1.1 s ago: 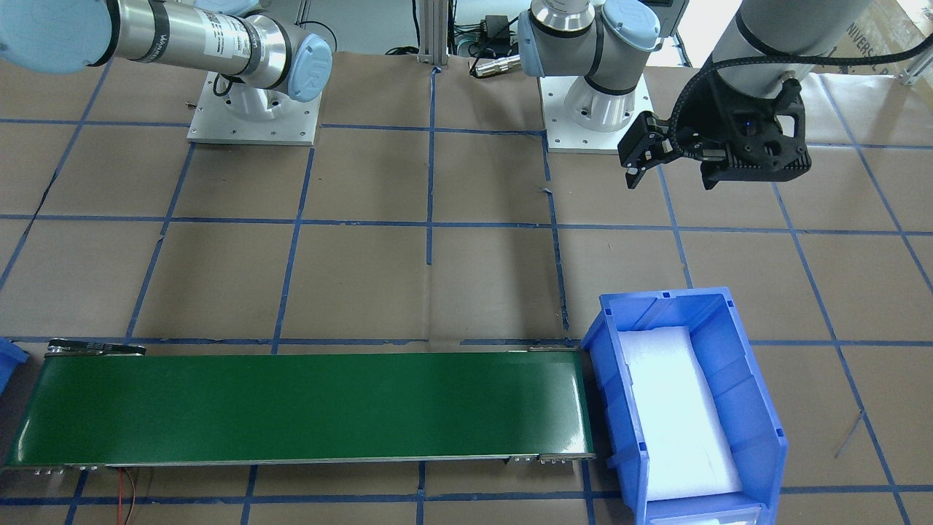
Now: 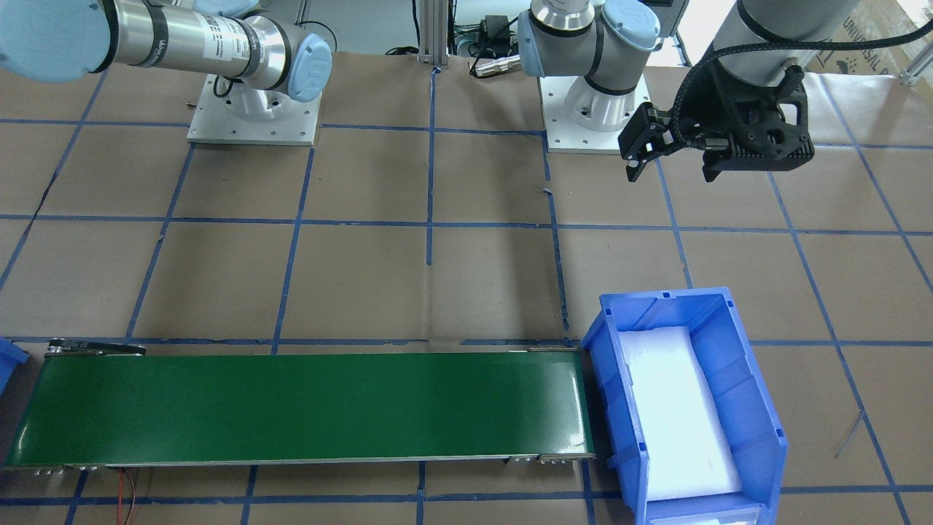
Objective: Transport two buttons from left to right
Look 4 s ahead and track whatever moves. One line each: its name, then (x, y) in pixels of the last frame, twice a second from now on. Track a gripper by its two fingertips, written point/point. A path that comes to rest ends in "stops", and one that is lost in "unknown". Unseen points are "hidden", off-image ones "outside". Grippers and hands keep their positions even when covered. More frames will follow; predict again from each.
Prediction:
robot's left gripper: (701, 178)/(632, 178) (702, 179)/(632, 179) (701, 180)/(632, 180) (700, 181)/(630, 181) (700, 182)/(630, 181) (699, 182)/(630, 182) (699, 180)/(630, 179) (699, 161)/(629, 160) (697, 160)/(627, 159)
robot's right gripper: outside outside outside (7, 370)/outside (217, 321)/(125, 350) (254, 272)/(168, 300) (261, 213)/(178, 229) (258, 177)/(177, 185) (257, 160)/(177, 163)

